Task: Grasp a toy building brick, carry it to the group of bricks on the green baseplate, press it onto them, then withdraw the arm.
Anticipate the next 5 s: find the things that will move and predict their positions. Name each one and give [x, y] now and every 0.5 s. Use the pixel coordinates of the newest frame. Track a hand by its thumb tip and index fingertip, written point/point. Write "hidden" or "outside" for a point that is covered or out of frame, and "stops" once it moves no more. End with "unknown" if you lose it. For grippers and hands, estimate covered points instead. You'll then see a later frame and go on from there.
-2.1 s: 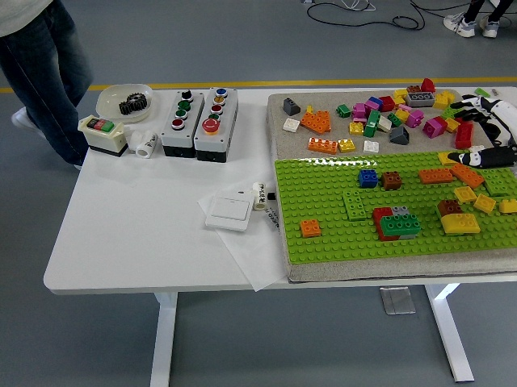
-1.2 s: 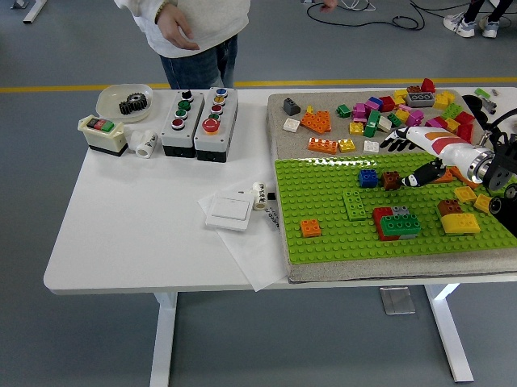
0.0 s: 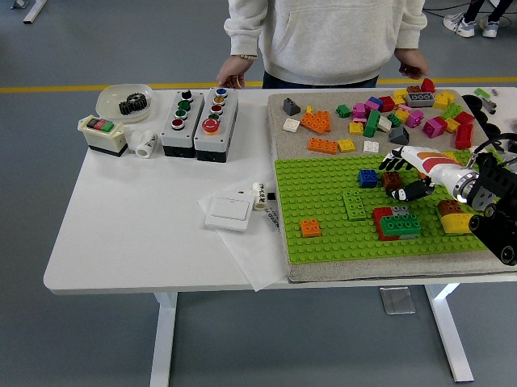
brown square brick: [391, 181] [391, 181] [392, 181] [391, 182] [389, 183] [389, 181] [389, 177] [390, 171] [401, 175] [409, 185] [409, 198]
white and black robot hand: [386, 193]/[379, 168] [392, 190]/[386, 169] [393, 190]/[388, 171] [394, 191]/[388, 173] [392, 191]/[387, 174] [392, 188]/[387, 171] [392, 184]/[388, 167] [392, 178]/[388, 162] [401, 181]/[399, 166] [409, 192]/[407, 175] [410, 205]/[407, 188]
human hand on the left: [242, 83]/[236, 88] [229, 85]/[220, 87] stops
human hand on the right: [402, 71]/[412, 77] [402, 86]/[410, 90] [402, 88]/[410, 92] [416, 95]/[428, 103] [403, 116]/[416, 133] [387, 128]/[401, 149] [386, 129]/[401, 150] stops

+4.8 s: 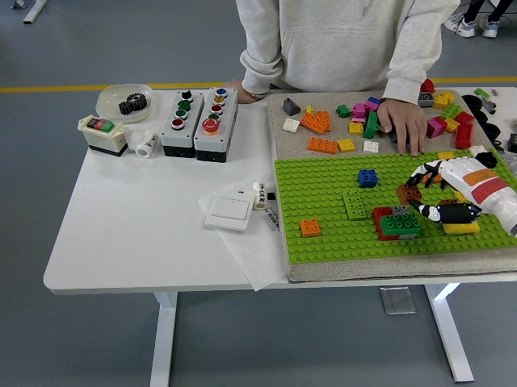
brown square brick: [409, 194] [410, 204] [410, 212] [410, 216] stops
white and black robot hand: [410, 202]/[406, 185] [411, 211]/[407, 194] [411, 220]/[407, 203] [411, 224]/[407, 207] [413, 225]/[409, 208] stops

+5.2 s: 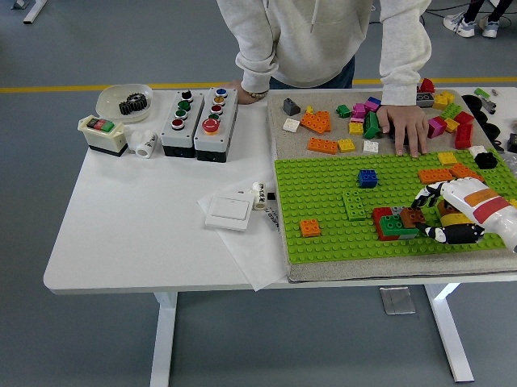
white and black robot hand: [415, 225]/[411, 207] [414, 224]/[409, 205] [413, 221]/[408, 200] [412, 218]/[409, 189] [406, 229]/[407, 201] [405, 241]/[405, 213] [403, 246]/[402, 218] [402, 249]/[402, 223] [404, 249]/[403, 223] [403, 251]/[403, 224] [402, 253]/[404, 226]

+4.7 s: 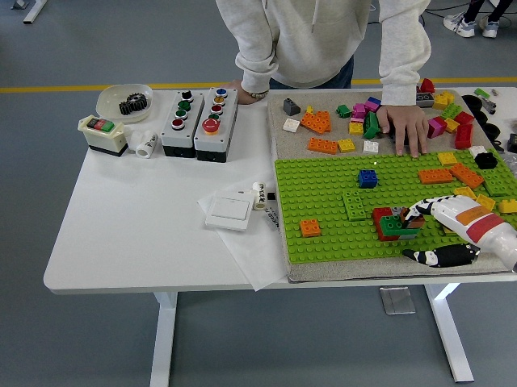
white and black robot hand: [402, 252]/[403, 225] [402, 254]/[404, 227] [402, 256]/[403, 229] [402, 256]/[403, 228] [404, 242]/[406, 215] [388, 214]/[385, 182] [372, 193]/[365, 157] [366, 195]/[358, 164] [369, 191]/[363, 163] [373, 192]/[368, 166] [373, 194]/[368, 169]
human hand on the right: [385, 132]/[399, 155] [385, 132]/[399, 155] [385, 132]/[399, 155] [385, 132]/[399, 155] [384, 129]/[399, 154] [379, 153]/[388, 173] [373, 173]/[380, 189] [373, 154]/[389, 171] [380, 128]/[397, 143] [380, 134]/[394, 148] [380, 135]/[394, 150]

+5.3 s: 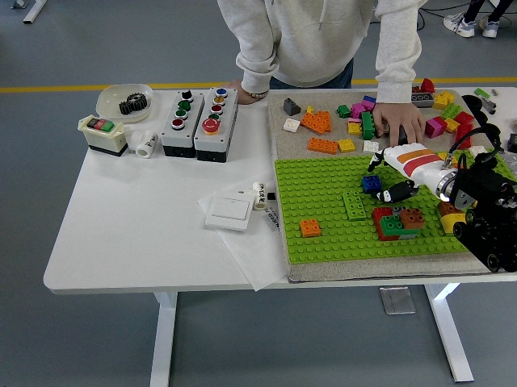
blue square brick: [372, 185] [372, 185] [372, 185] [373, 186] [372, 187] [372, 181] [373, 173] [377, 179] [383, 199] [388, 206] [391, 212]
white and black robot hand: [372, 194]/[368, 171] [370, 194]/[369, 173] [371, 195]/[372, 176] [371, 195]/[374, 178] [370, 195]/[373, 178] [369, 189]/[374, 173] [370, 182]/[374, 164] [375, 189]/[375, 169] [381, 209]/[379, 189] [386, 215]/[384, 196] [388, 222]/[388, 202]

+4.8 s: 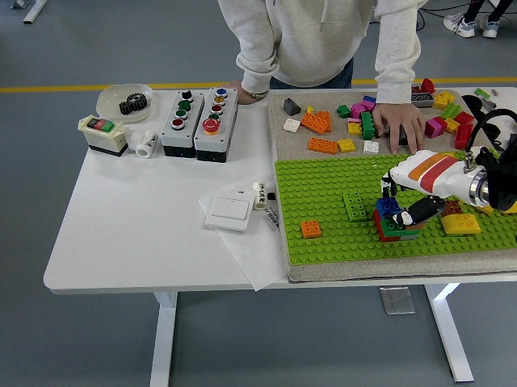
blue square brick: [389, 208] [393, 217] stops
white and black robot hand: [386, 217]/[385, 198] [390, 227]/[391, 207] [389, 229]/[390, 209] [391, 230]/[391, 209] [393, 231]/[394, 210] [395, 231]/[395, 209] [393, 234]/[394, 210] [397, 232]/[394, 209] [402, 231]/[397, 208] [407, 229]/[399, 204] [412, 228]/[401, 198]

